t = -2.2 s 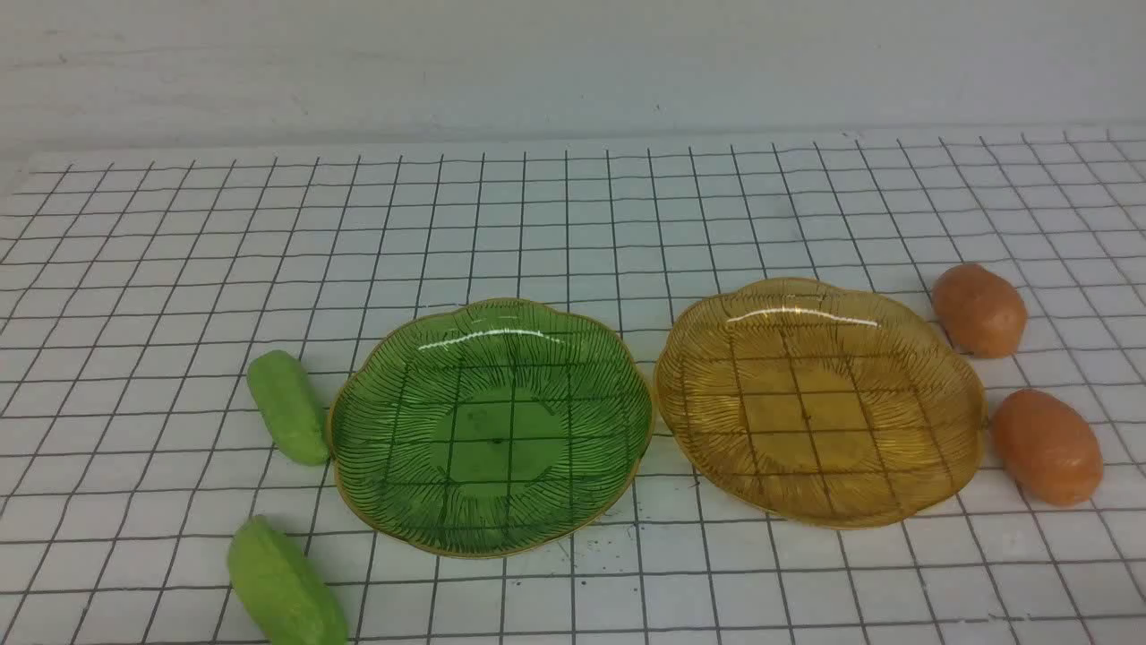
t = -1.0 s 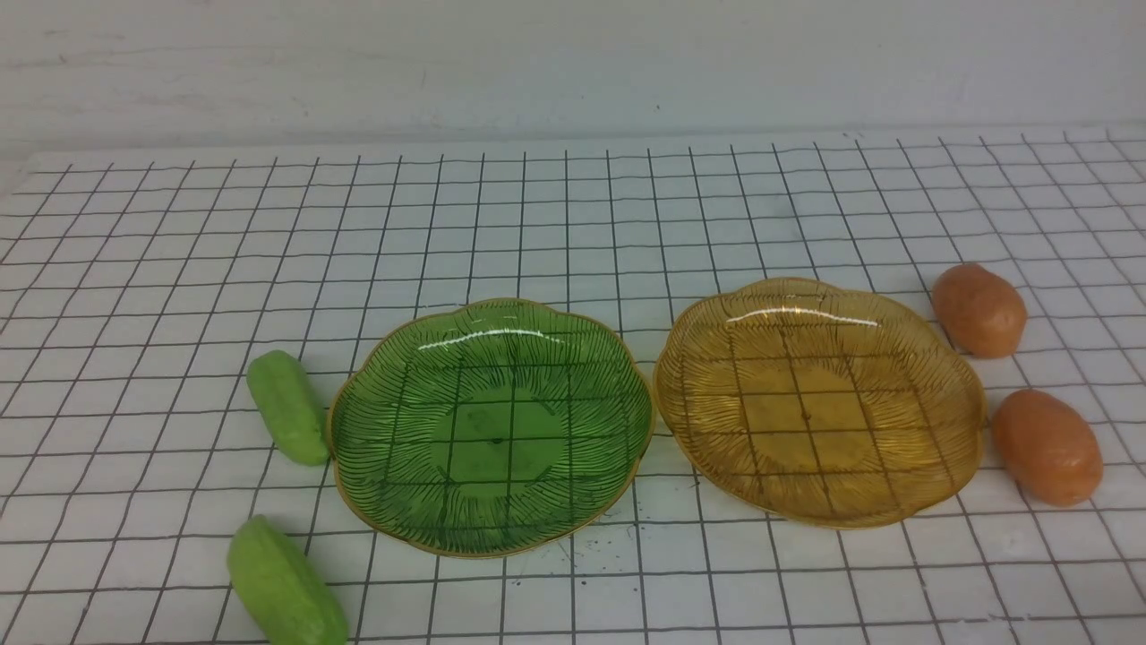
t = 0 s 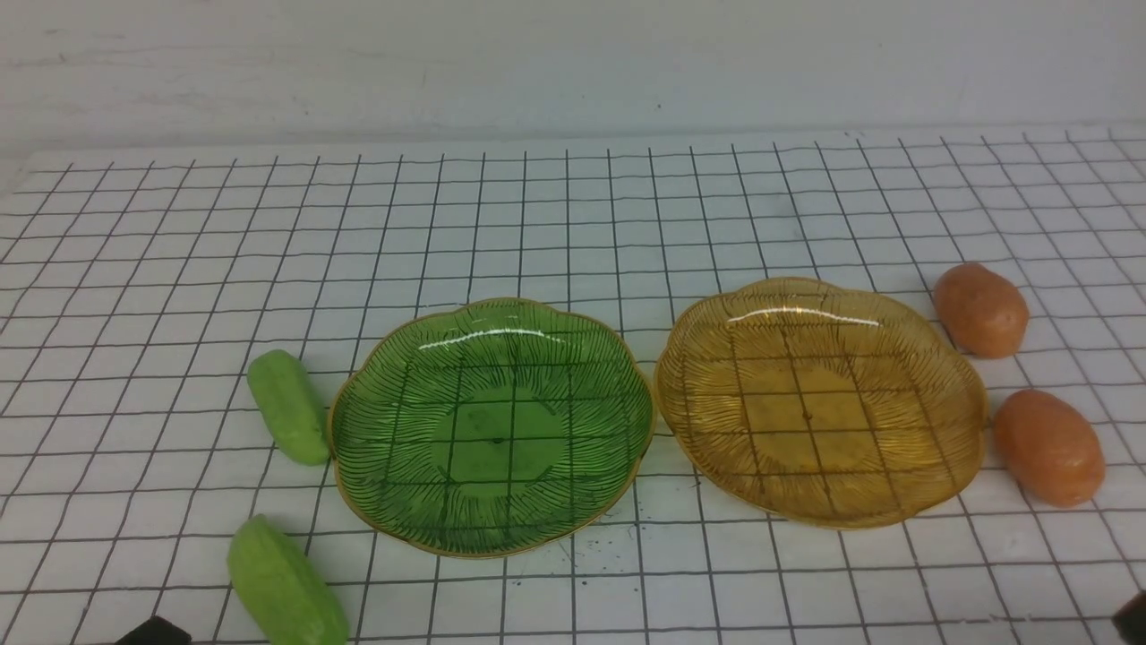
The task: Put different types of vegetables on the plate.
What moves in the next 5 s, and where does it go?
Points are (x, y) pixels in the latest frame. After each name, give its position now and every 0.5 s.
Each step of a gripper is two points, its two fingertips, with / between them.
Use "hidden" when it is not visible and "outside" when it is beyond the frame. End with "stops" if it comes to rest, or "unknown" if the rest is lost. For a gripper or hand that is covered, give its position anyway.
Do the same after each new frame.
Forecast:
oval brown potato: (1048, 446) (1048, 446) (1048, 446) (1053, 439) (1038, 376) (929, 378) (837, 423) (791, 453) (799, 451) (810, 444) (818, 432)
round brown potato: (979, 310) (979, 310) (979, 310) (979, 310) (979, 310) hidden hidden (981, 312) (996, 296) (967, 304) (906, 357)
robot's left gripper: (171, 638)/(171, 638) (238, 604)/(238, 604) (269, 584)/(288, 580) (261, 580)/(295, 574) (258, 571)/(293, 564) (259, 570)/(293, 564) (258, 571)/(293, 564) (258, 571)/(293, 564) (259, 570)/(293, 564) (260, 574)/(294, 567) (245, 581)/(281, 574)
robot's right gripper: (1141, 606)/(1141, 606) outside outside (1042, 448)/(1133, 438) (1068, 452)/(1138, 437) (874, 396)/(934, 385) (853, 413)/(940, 390) (950, 279)/(1033, 259) (950, 321)/(1015, 294) (991, 276)/(1069, 265) (846, 373)/(910, 360)

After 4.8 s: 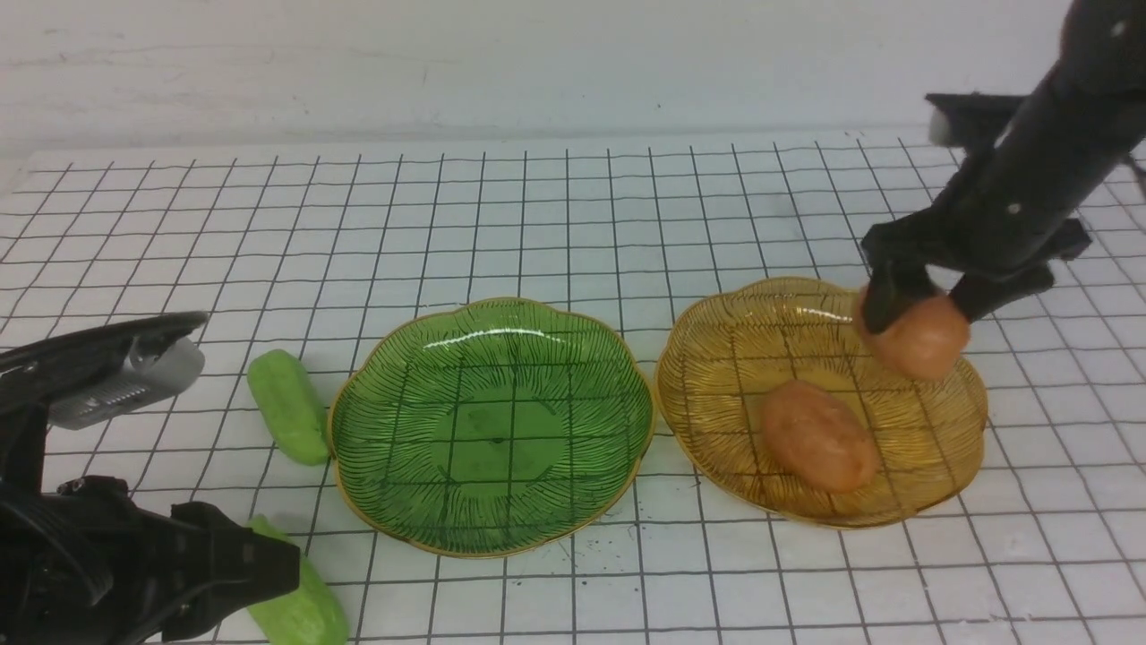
round brown potato: (911, 330) (897, 398) (917, 398) stops
green cucumber: (286, 586) (286, 586) (286, 586) (286, 589) (329, 510) (372, 430) (414, 403) (436, 406) (445, 406) stops
pointed green cucumber: (288, 407) (288, 407) (288, 407) (288, 407) (288, 407) (288, 407) (288, 407) (284, 410) (276, 416) (295, 405) (412, 348)
robot's left gripper: (256, 576)/(291, 570) (191, 600)/(244, 586) (195, 588)/(263, 559) (244, 603)/(302, 563) (236, 603)/(290, 575) (304, 407)/(357, 391) (408, 389)/(462, 377) (295, 345)/(371, 330) (244, 412)/(304, 388) (243, 411)/(291, 395) (418, 350)/(465, 343)
robot's right gripper: (858, 342)/(924, 334) (854, 381)/(940, 369) (848, 290)/(941, 289) (853, 286)/(934, 285) (847, 288)/(926, 285) (907, 224)/(978, 221) (948, 391)/(1009, 380) (948, 398)/(1008, 386) (948, 398)/(1008, 386) (947, 398)/(1008, 385) (922, 394)/(981, 386)

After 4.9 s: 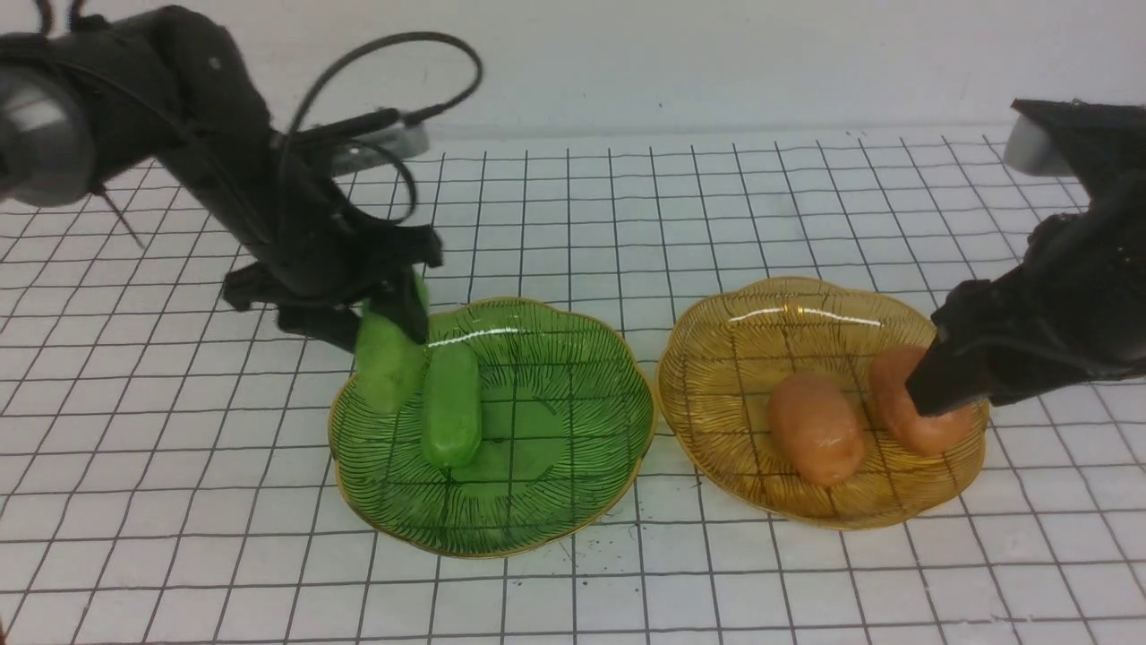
pointed green cucumber: (392, 342) (489, 373) (579, 412) (542, 421) (551, 421) stops
robot's left gripper: (357, 344)/(404, 334) (465, 339)/(518, 339) (455, 342)/(525, 343) (448, 356)/(519, 359) (440, 368)/(508, 372) (453, 365)/(454, 365) (403, 295)/(403, 295) (343, 231)/(343, 231) (235, 151)/(235, 151) (66, 408)/(66, 408) (4, 539)/(4, 539)
robot's right gripper: (926, 396)/(985, 387) (913, 392)/(971, 385) (984, 350)/(999, 346) outside outside outside outside outside outside stops

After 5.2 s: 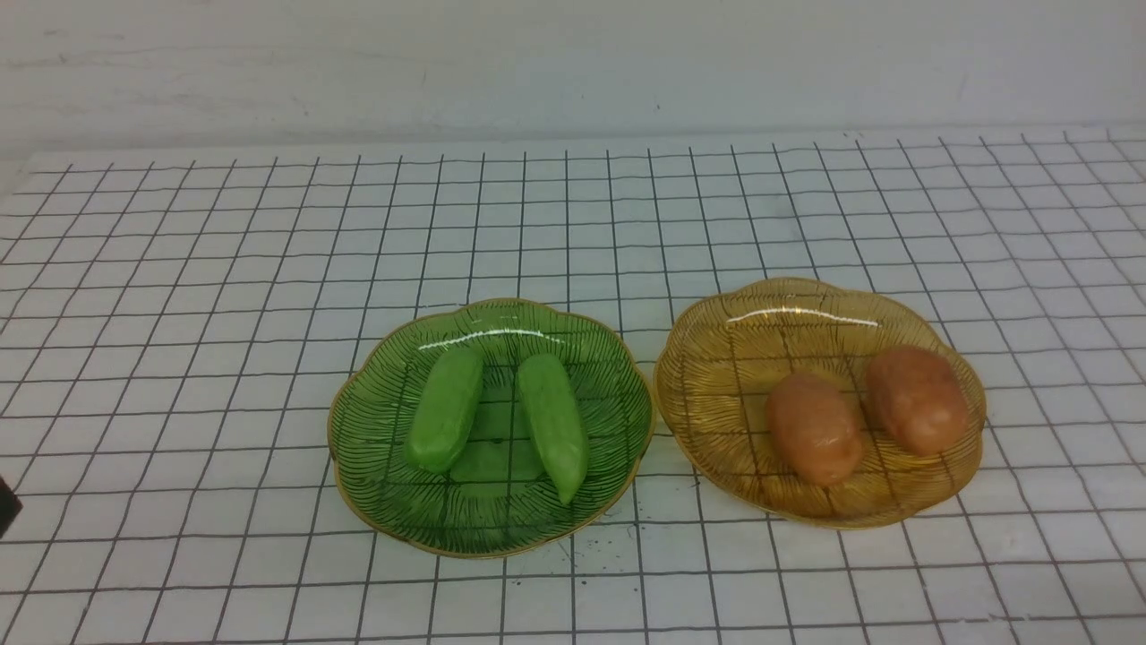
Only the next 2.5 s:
robot's left gripper: (5, 494)/(5, 494) (126, 561)/(126, 561) (94, 592)/(94, 592) outside outside outside

